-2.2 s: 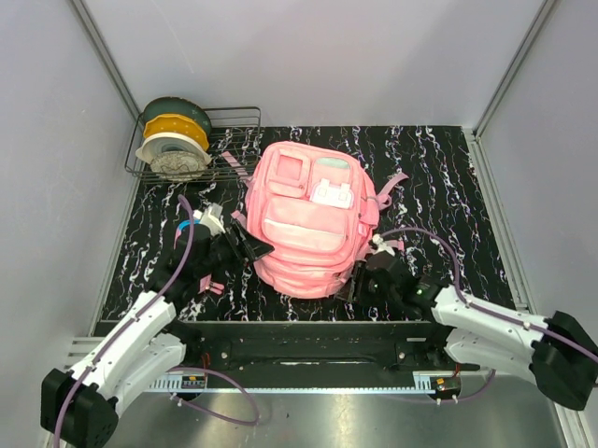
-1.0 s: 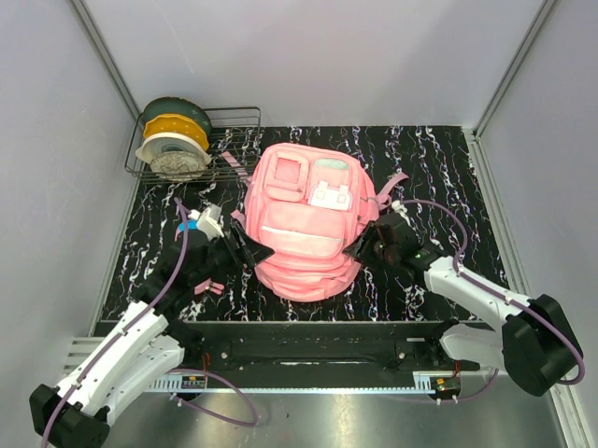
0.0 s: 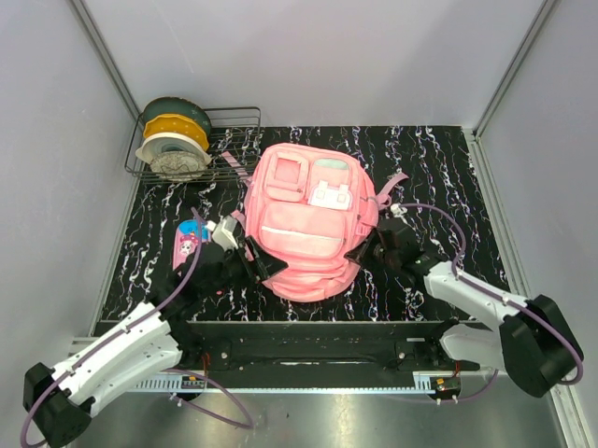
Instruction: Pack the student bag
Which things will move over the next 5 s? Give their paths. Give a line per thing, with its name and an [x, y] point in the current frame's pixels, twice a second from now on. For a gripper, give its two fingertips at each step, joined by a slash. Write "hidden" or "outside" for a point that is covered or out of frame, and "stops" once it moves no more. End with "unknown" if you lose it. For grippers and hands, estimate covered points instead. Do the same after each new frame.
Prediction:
pink backpack: [310, 221] [310, 222] [309, 222] [307, 221] [307, 218] [307, 217] [306, 218] [305, 218] [303, 218] [297, 220] [291, 224]
robot's left gripper: [270, 270]/[286, 264] [289, 284]/[306, 274] [301, 276]/[301, 275] [276, 267]/[276, 266] [279, 264]/[279, 264] [281, 262]/[281, 262] [281, 261]/[282, 261] [282, 261]/[282, 261] [278, 260]/[278, 260] [264, 262]/[264, 261] [255, 261]/[255, 260]
robot's right gripper: [347, 256]/[347, 256] [350, 248]/[350, 248] [352, 252]/[352, 252] [342, 257]/[351, 260] [325, 296]/[333, 295] [315, 279]/[326, 277] [314, 280]/[325, 279] [317, 278]/[317, 278] [321, 274]/[321, 274] [329, 279]/[329, 279] [345, 273]/[345, 273]

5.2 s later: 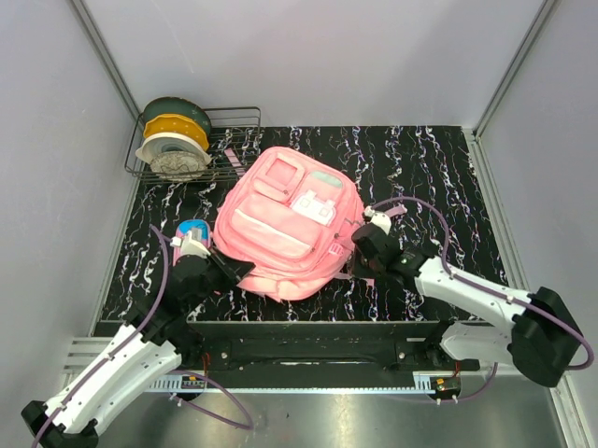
pink backpack: [289, 225] [289, 225] [290, 224] [291, 224] [290, 223] [290, 223] [291, 222] [293, 222] [295, 222] [299, 222] [303, 222]
robot's left gripper: [251, 263]/[251, 263] [256, 263]/[256, 262] [259, 267]/[259, 267] [260, 267]/[260, 267] [260, 267]/[260, 267] [260, 267]/[260, 266] [262, 264]/[263, 264] [263, 263]/[263, 263] [265, 262]/[265, 262] [265, 259]/[265, 258] [271, 260]/[271, 260]
robot's right gripper: [351, 267]/[351, 267] [354, 259]/[364, 260] [347, 233]/[356, 233] [344, 225]/[353, 219] [343, 237]/[351, 225] [340, 236]/[346, 225] [341, 235]/[342, 233] [342, 230]/[342, 230] [341, 235]/[341, 235] [324, 265]/[324, 265] [305, 276]/[305, 276]

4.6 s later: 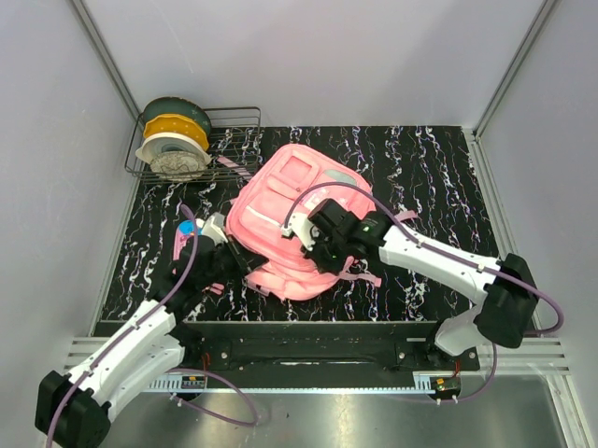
robot's left gripper: [267, 259]/[267, 259] [273, 260]/[274, 260] [278, 265]/[278, 265] [274, 267]/[274, 267] [272, 266]/[273, 266] [263, 270]/[278, 269] [263, 271]/[284, 271] [255, 276]/[279, 277] [265, 279]/[289, 282] [275, 282]/[296, 286] [271, 287]/[290, 291]
robot's right gripper: [320, 269]/[320, 269] [303, 274]/[303, 274] [292, 271]/[292, 271] [288, 277]/[288, 277] [281, 276]/[281, 276] [274, 273]/[293, 267] [321, 246]/[339, 256] [323, 239]/[337, 251] [327, 243]/[340, 253] [321, 245]/[334, 255] [325, 247]/[329, 250]

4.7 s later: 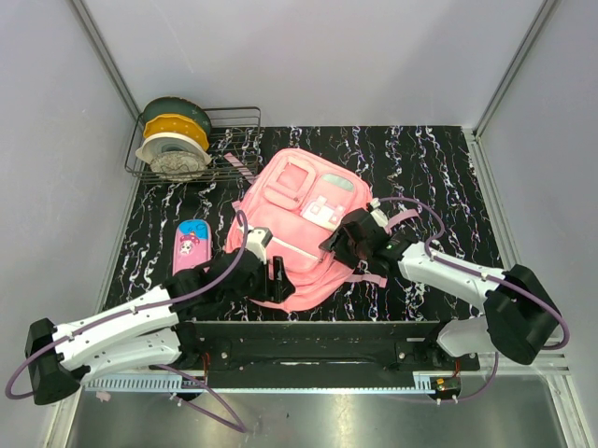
pink backpack: [299, 230] [299, 230] [299, 230] [300, 230] [312, 230] [317, 231] [318, 229] stops
robot's left gripper: [273, 284]/[294, 288] [271, 288]/[288, 292] [274, 288]/[282, 290] [277, 286]/[277, 286] [257, 265]/[257, 265] [238, 251]/[252, 251] [206, 249]/[238, 241] [173, 264]/[201, 247] [176, 258]/[203, 246] [175, 258]/[202, 245] [170, 253]/[198, 242]
robot's right gripper: [322, 246]/[333, 254] [325, 247]/[329, 250] [326, 244]/[330, 247] [328, 243]/[331, 245] [349, 238]/[351, 240] [352, 238]/[354, 239] [359, 229]/[360, 231] [354, 227]/[356, 228] stops

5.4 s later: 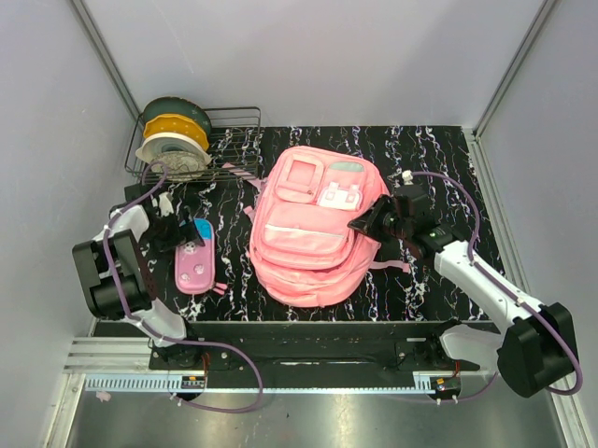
pink and blue pencil case: [195, 256] [203, 251] [225, 233] [264, 285] [289, 307] [305, 297] [313, 272] [307, 259] [308, 253] [309, 248] [311, 243]
robot's left gripper: [178, 256]/[204, 244] [199, 249]/[206, 245] [225, 226]/[229, 225] [267, 281]/[269, 282] [294, 301]/[295, 299] [306, 288]/[307, 285] [313, 258]/[314, 255] [305, 247]/[308, 242] [307, 240]/[310, 235] [310, 238]/[312, 233] [310, 241]/[317, 228]
robot's right gripper: [350, 225]/[351, 226] [350, 225]/[351, 226] [348, 224]/[349, 225] [342, 212]/[343, 212] [343, 211]/[343, 212] [346, 211]/[346, 212] [349, 215]/[350, 215] [345, 231]/[351, 237] [341, 271]/[348, 284] [319, 270]/[325, 282] [317, 266]/[318, 269]

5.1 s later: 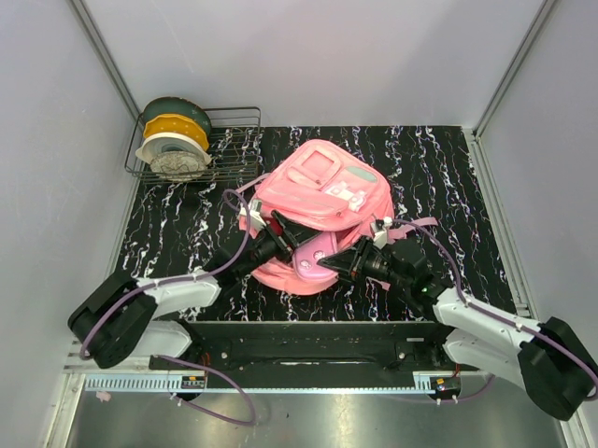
pink backpack: [318, 216] [316, 211] [316, 197] [318, 192] [319, 192] [318, 194] [317, 199] [315, 203] [314, 207] [312, 211] [311, 215]
pink and blue pencil case: [312, 242] [313, 227] [314, 204] [318, 199] [319, 199] [319, 200] hidden hidden hidden hidden hidden
robot's left gripper: [312, 242]/[321, 229] [267, 256]/[284, 252] [243, 254]/[268, 248] [238, 241]/[264, 228] [262, 228]/[270, 225] [283, 239]/[283, 239] [284, 266]/[285, 266] [282, 275]/[297, 277] [260, 265]/[282, 268] [229, 239]/[259, 231] [247, 231]/[272, 226]
robot's right gripper: [320, 263]/[321, 266] [314, 248]/[316, 252] [318, 218]/[320, 222] [324, 214]/[327, 218] [323, 216]/[326, 219] [318, 213]/[321, 217] [309, 209]/[311, 213] [322, 207]/[333, 220] [335, 235]/[347, 246] [347, 257]/[356, 265] [291, 259]/[299, 259]

